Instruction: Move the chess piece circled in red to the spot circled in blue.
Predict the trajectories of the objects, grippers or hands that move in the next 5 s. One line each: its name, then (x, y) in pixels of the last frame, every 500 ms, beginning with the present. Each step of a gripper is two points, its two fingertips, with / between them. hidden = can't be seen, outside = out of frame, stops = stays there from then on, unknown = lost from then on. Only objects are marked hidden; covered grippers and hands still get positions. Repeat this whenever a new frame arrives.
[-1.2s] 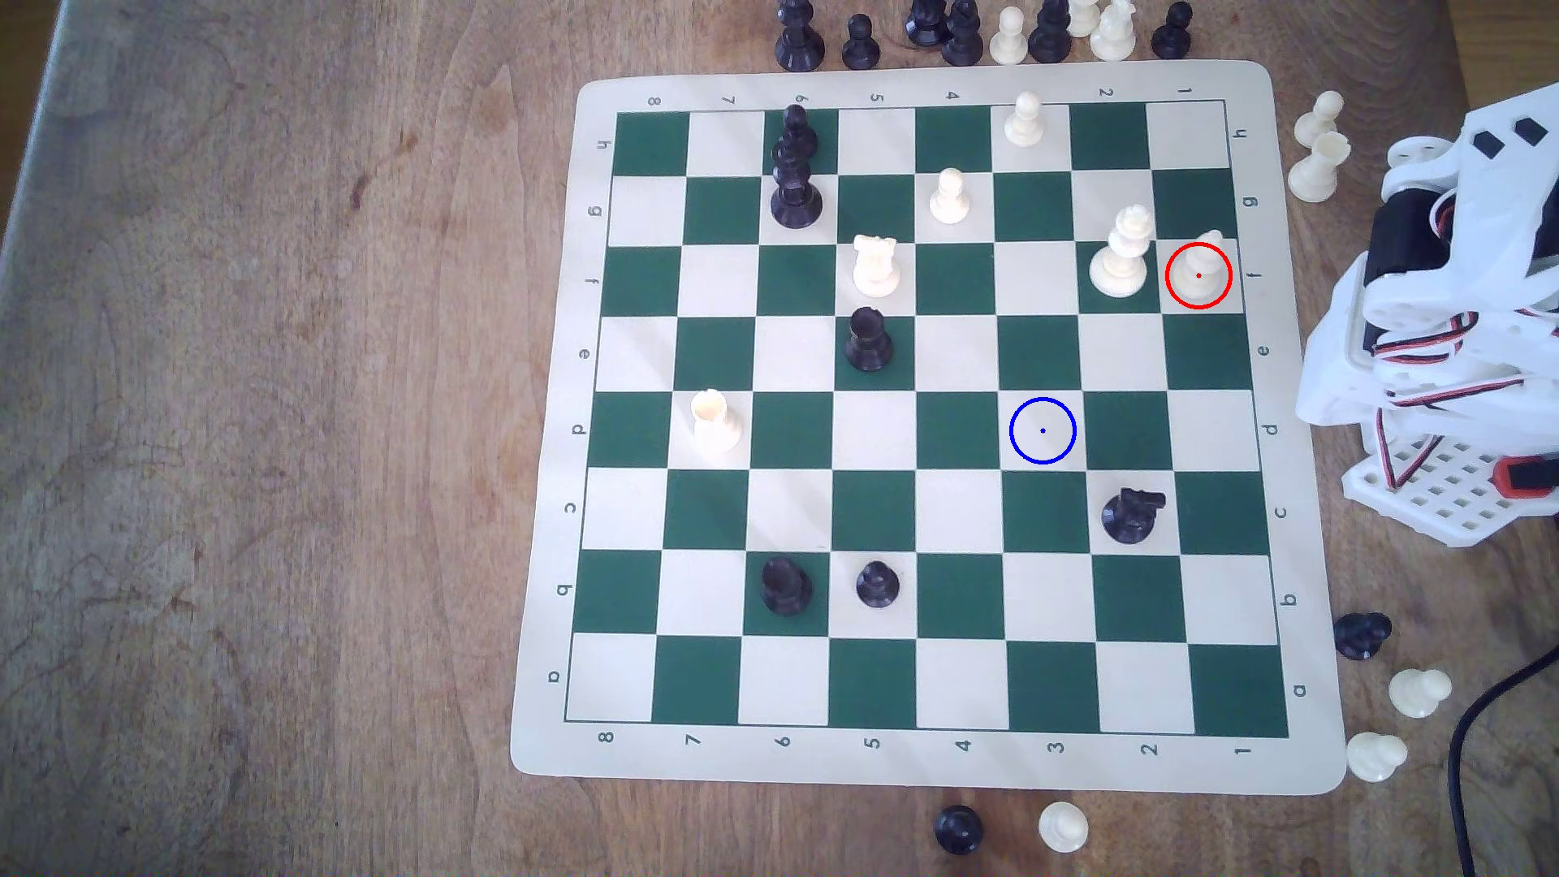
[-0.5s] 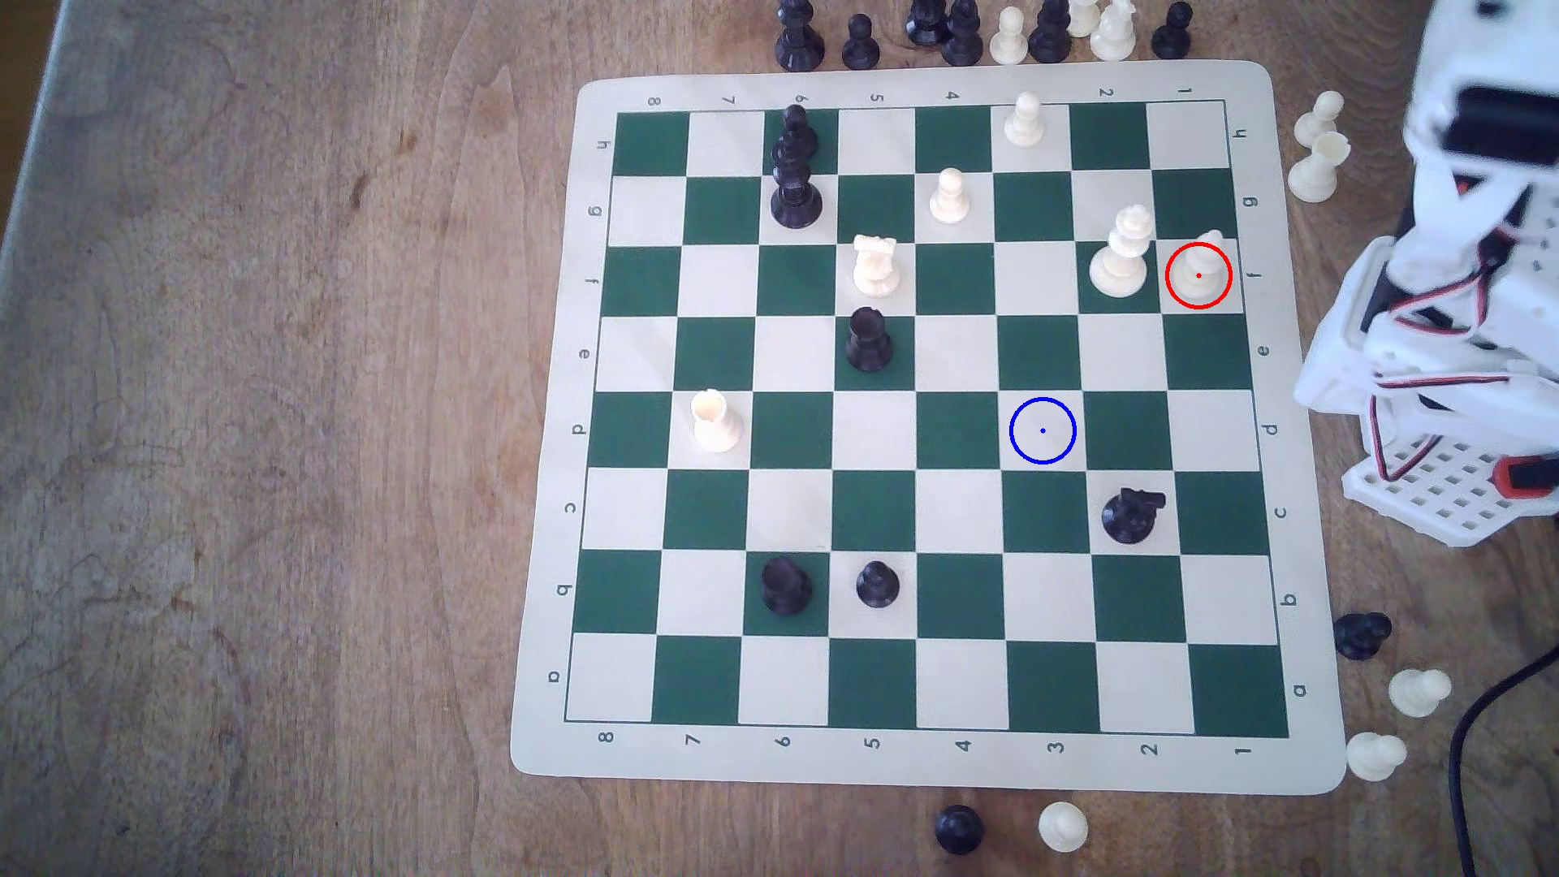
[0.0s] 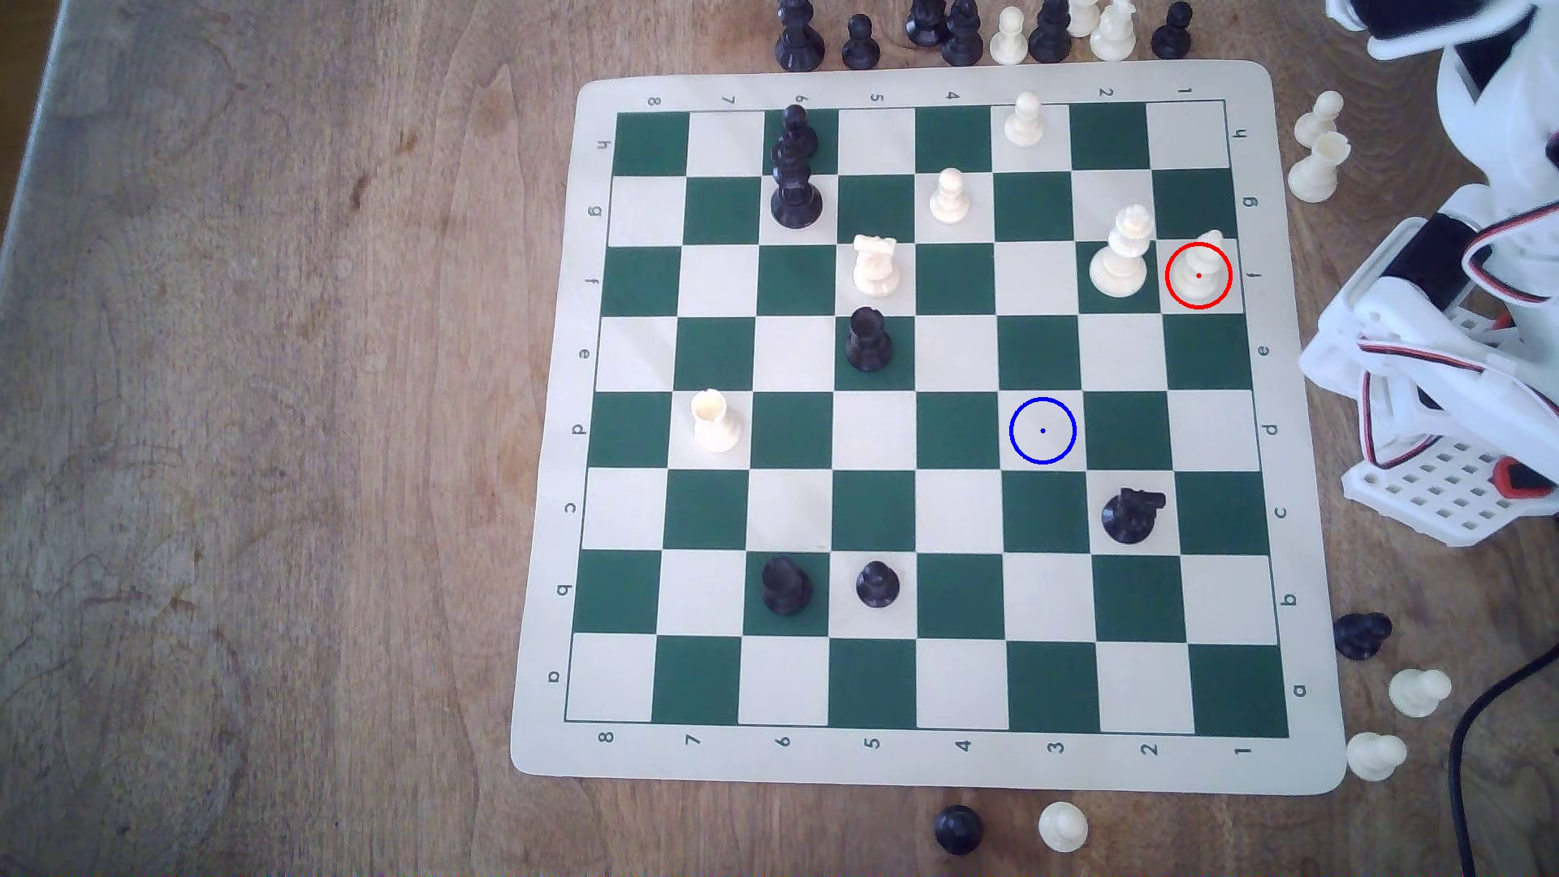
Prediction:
white chess bishop: (1201, 268) (1201, 268) (1201, 268) (1201, 268) (1201, 268) (1201, 268) (1201, 268) (1213, 260) (1218, 262) (1157, 311) (1085, 364)
gripper: outside outside (1290, 149)/(1290, 149) (1249, 186)/(1241, 231) (1215, 206)/(1210, 257) (1220, 238)/(1218, 278) (1199, 232)/(1196, 270) (1200, 237)/(1199, 252) (1243, 227)/(1244, 243) (1164, 276)/(1166, 293) (1070, 372)/(1072, 388)

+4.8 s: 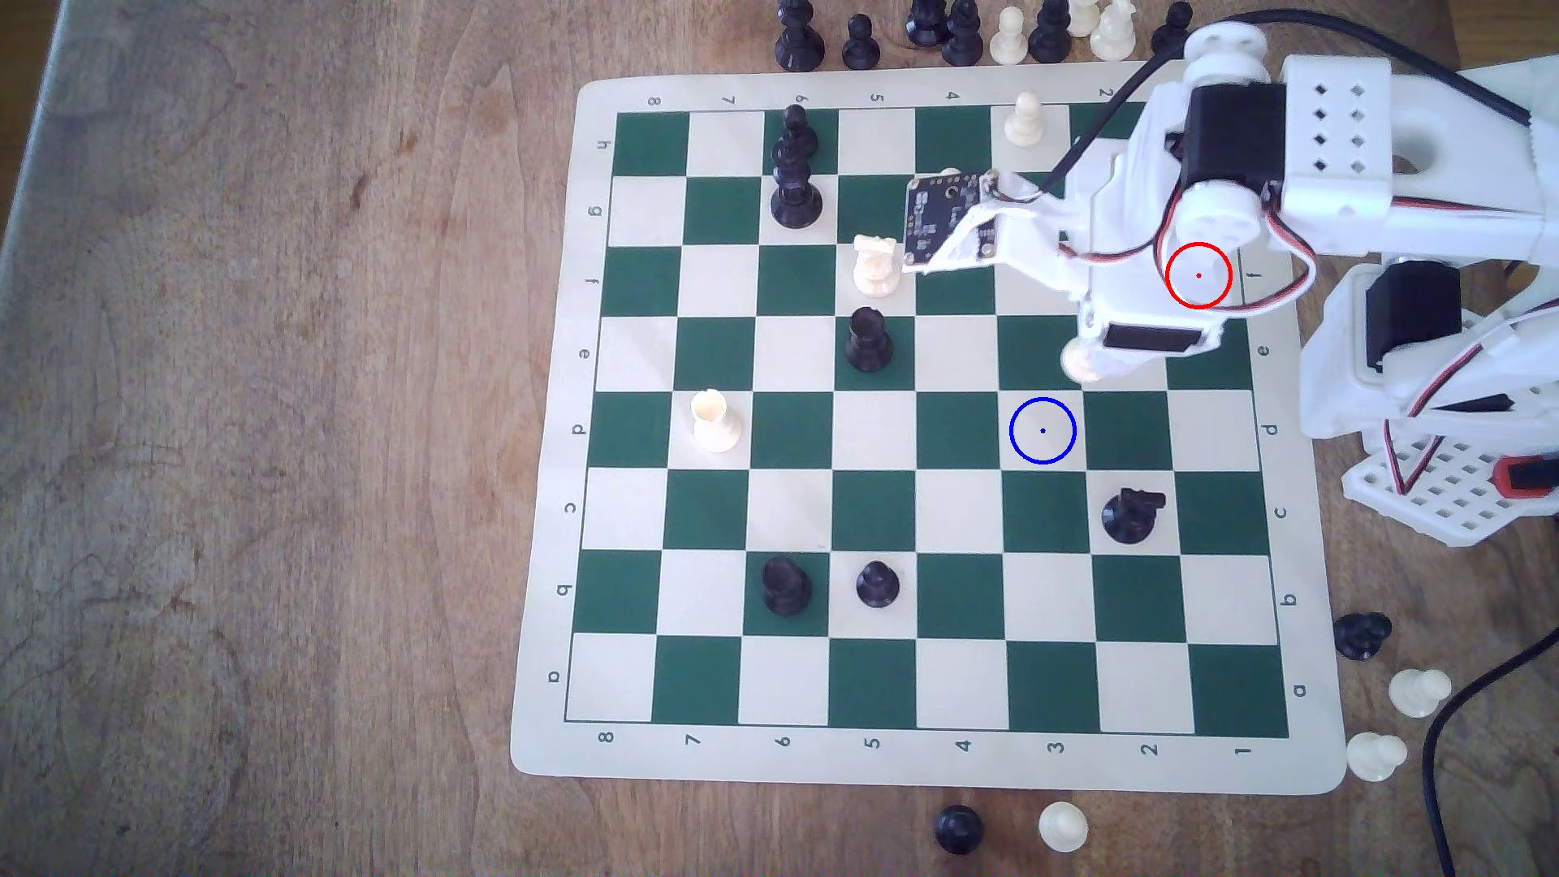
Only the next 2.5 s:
white chess bishop: (1091, 353) (1076, 380) (1060, 407) (1047, 428) stops
gripper: (1090, 331)/(1092, 347) (1057, 404)/(1060, 420) (1042, 420)/(1046, 436) (1040, 403)/(1043, 419) (1040, 411)/(1047, 448) (1052, 387)/(1064, 456)

